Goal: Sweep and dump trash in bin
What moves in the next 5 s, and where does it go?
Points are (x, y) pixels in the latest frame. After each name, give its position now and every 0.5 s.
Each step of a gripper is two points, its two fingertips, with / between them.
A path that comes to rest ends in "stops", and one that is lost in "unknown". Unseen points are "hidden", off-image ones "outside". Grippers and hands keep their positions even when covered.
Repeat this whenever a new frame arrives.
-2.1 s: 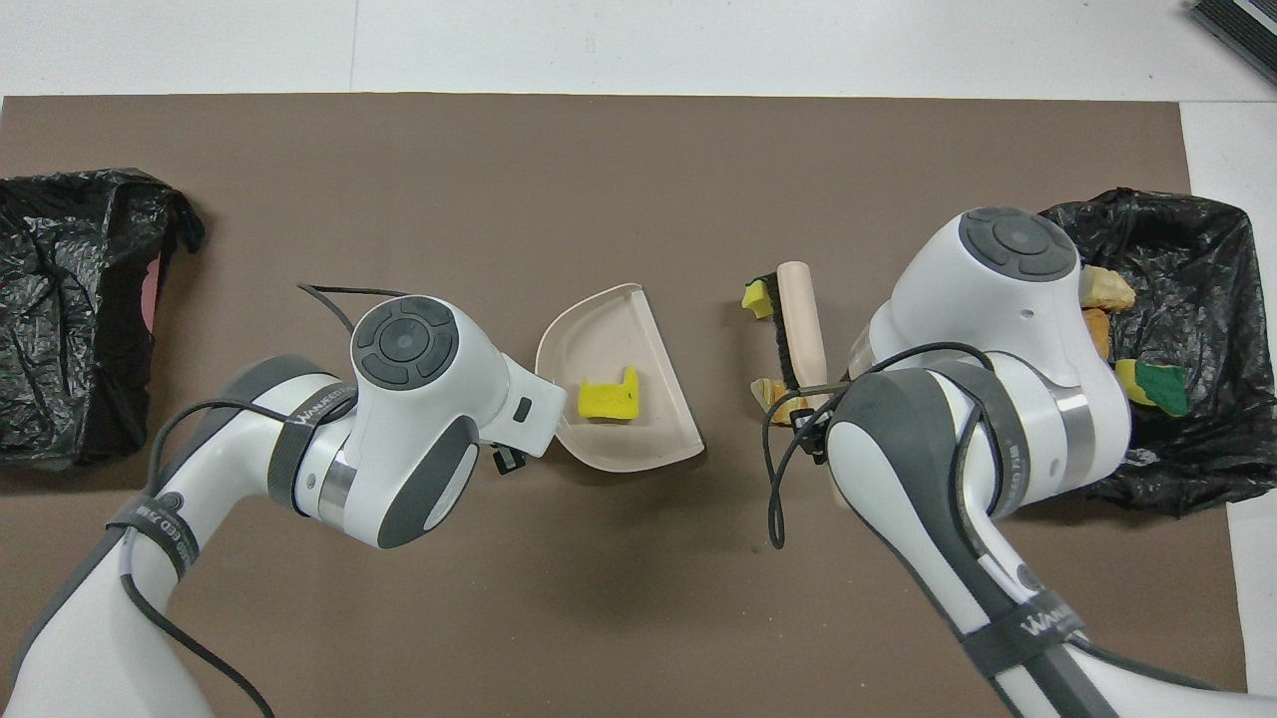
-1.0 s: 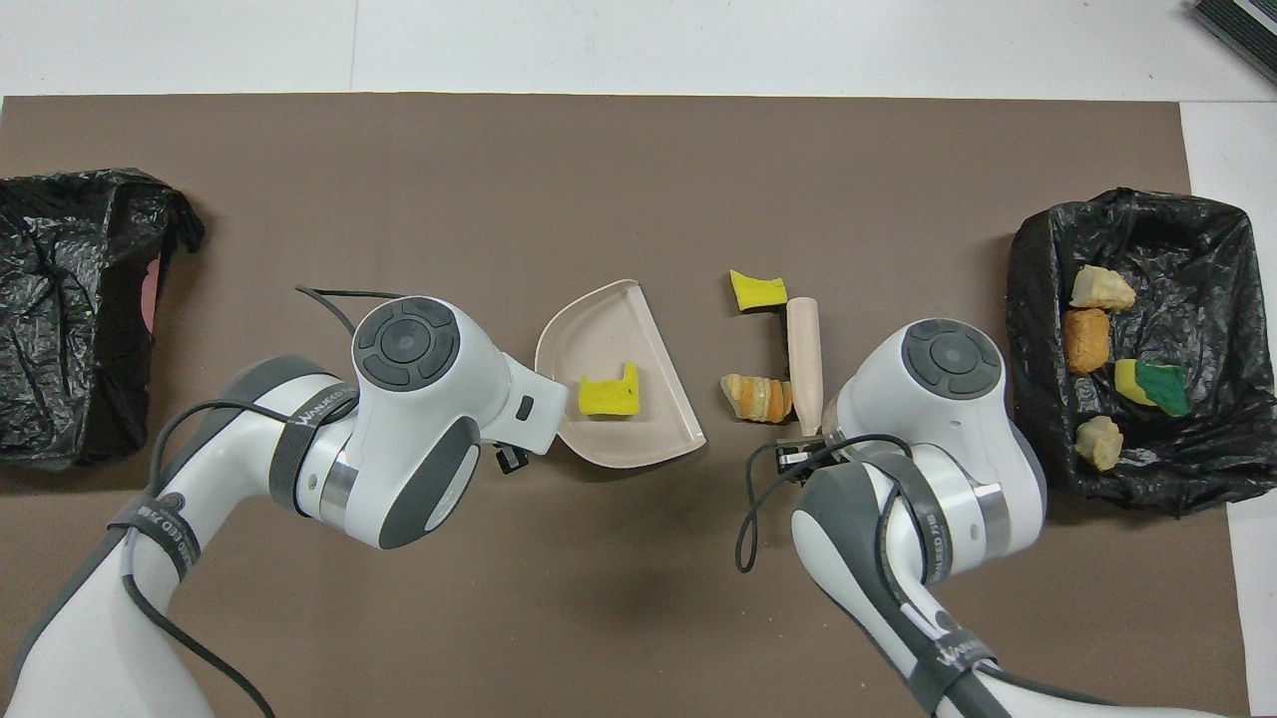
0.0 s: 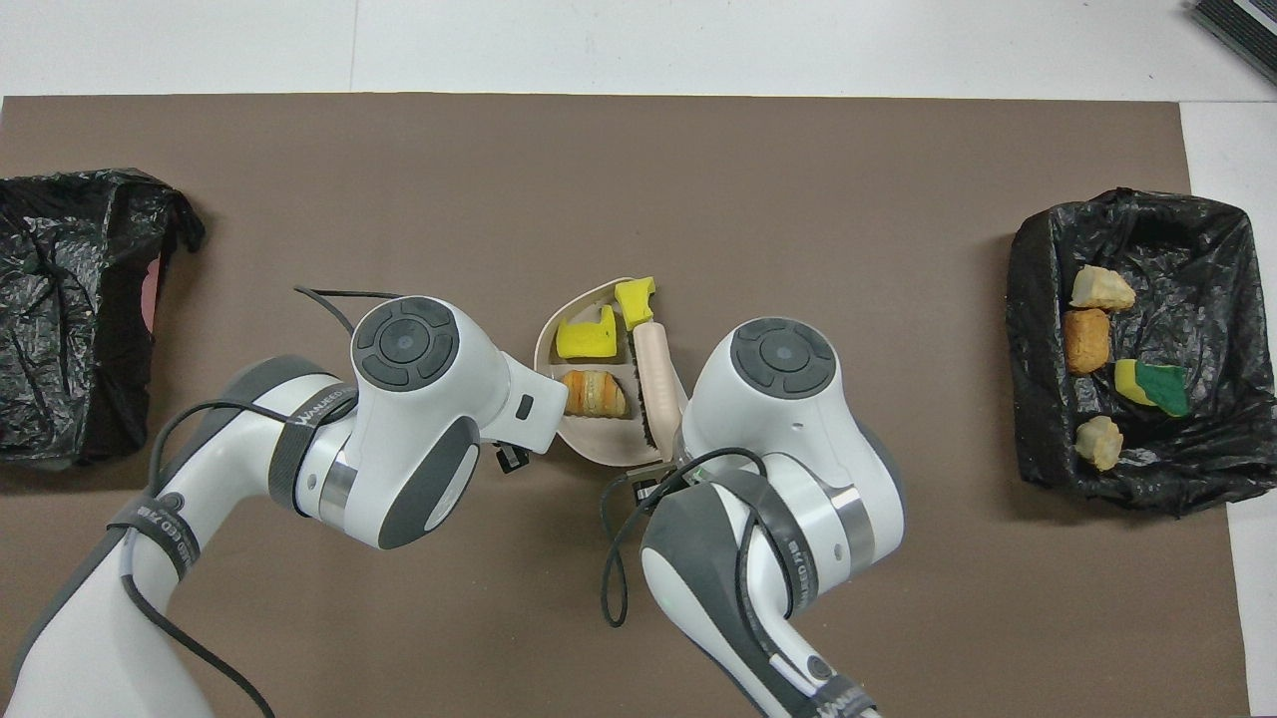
beige dustpan: (601, 379) (599, 375) (598, 371) (597, 367) (595, 365) (593, 365) (565, 340) (465, 316) (295, 302) (123, 307) (6, 327)
beige hand brush: (672, 447) (703, 418) (734, 389) (763, 362) (716, 399) (701, 444) (713, 473) (685, 485) (611, 526) (576, 559) (569, 572)
L-shaped yellow sponge piece: (587, 335) (584, 333) (581, 331) (579, 329) (575, 326) (569, 333) (531, 309) (426, 287) (252, 276) hidden hidden
yellow sponge wedge: (635, 301) (641, 304) (647, 307) (652, 309) (629, 306) (623, 337) (599, 320) (506, 291) (339, 262) (155, 257) (28, 261)
striped bread piece: (591, 393) (590, 390) (589, 388) (589, 385) (589, 382) (589, 381) (557, 356) (460, 332) (298, 314) (122, 313) (0, 317)
robot's left gripper: (513, 431)/(503, 409) (514, 431)/(503, 409) (514, 431)/(503, 409) (516, 430)/(503, 409) (517, 429)/(503, 408) (516, 428)/(503, 407) (504, 416)/(489, 397) (398, 400)/(378, 384) (236, 389)/(211, 376) (33, 398)/(3, 391) outside
robot's right gripper: (697, 507)/(676, 511) (752, 490)/(732, 499) (793, 458)/(772, 467) (793, 415)/(774, 421) (752, 446)/(733, 454) (743, 499)/(724, 510) (779, 537)/(758, 547) (715, 552)/(691, 554) (630, 589)/(606, 591) (578, 628)/(557, 629) (603, 621)/(548, 627)

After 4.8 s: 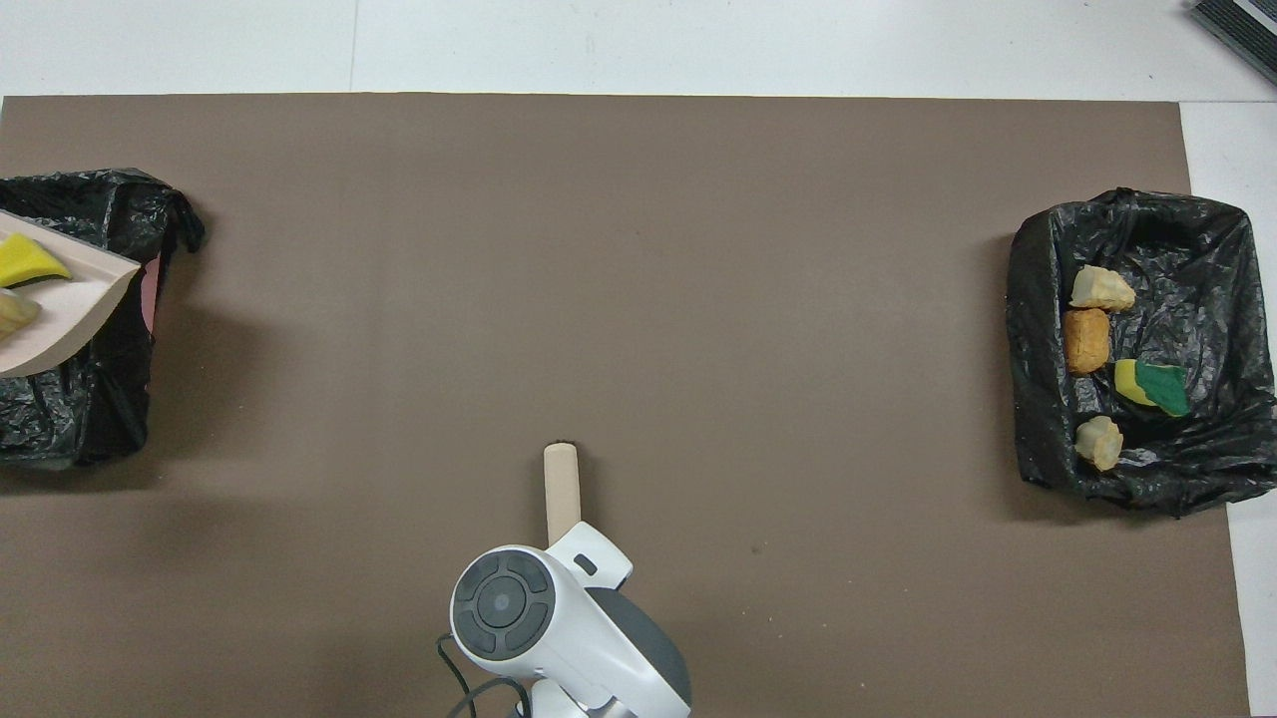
beige dustpan: (10, 315) (0, 355) (0, 409) hidden hidden hidden (0, 243) (97, 228) (268, 208) (493, 231) (550, 252)
yellow sponge wedge: (28, 261) hidden (14, 362) (15, 348) stops
striped bread piece: (0, 317) hidden hidden (2, 389) (1, 380) (0, 375) (0, 375) (0, 375) (0, 375) hidden hidden
robot's left gripper: outside outside outside outside outside outside outside outside (223, 307)/(188, 299) (508, 314)/(479, 315) (583, 318)/(557, 319)
robot's right gripper: (589, 629)/(553, 632) (626, 588)/(546, 597) (728, 468)/(648, 486) (894, 372)/(813, 403) (1067, 324)/(977, 353) (1216, 344)/(1114, 361) stops

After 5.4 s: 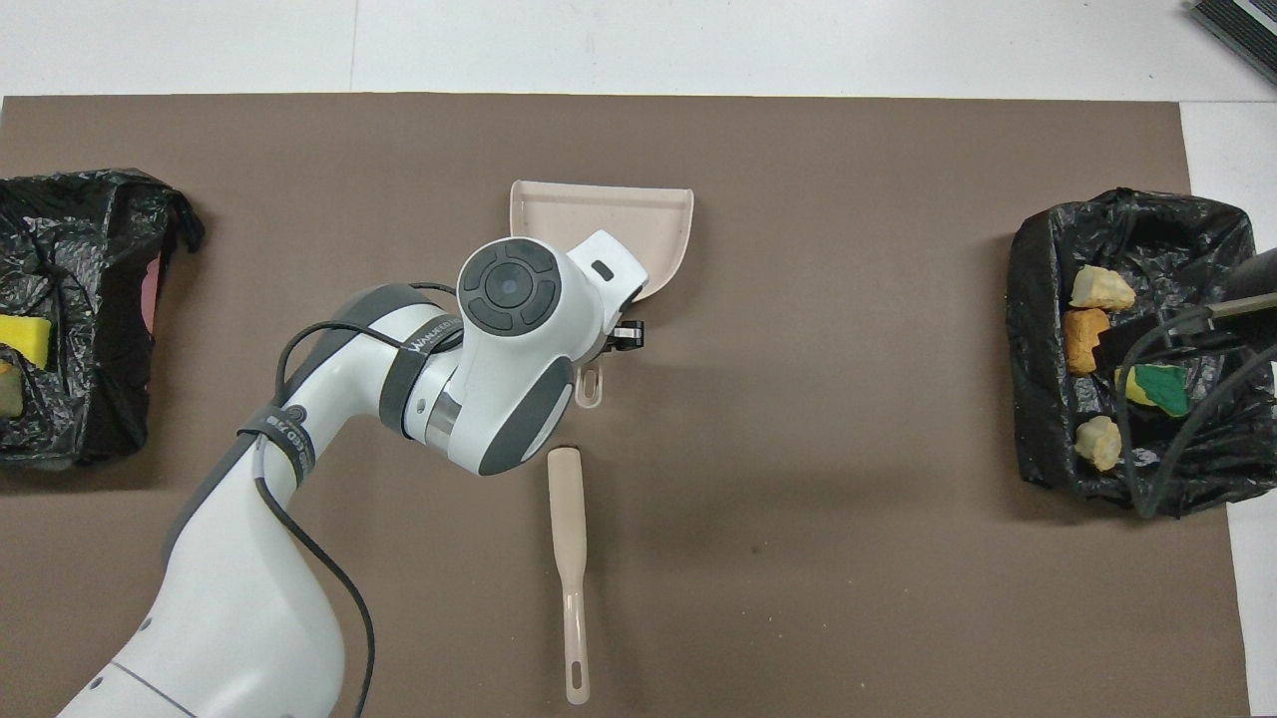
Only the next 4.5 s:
robot's left gripper: (605, 341)/(581, 341) (608, 328)/(555, 332) (489, 275)/(409, 290) (314, 303)/(219, 310) (170, 323)/(62, 327) (81, 331)/outside (98, 341)/outside (102, 351)/outside (99, 374)/outside (97, 378)/outside

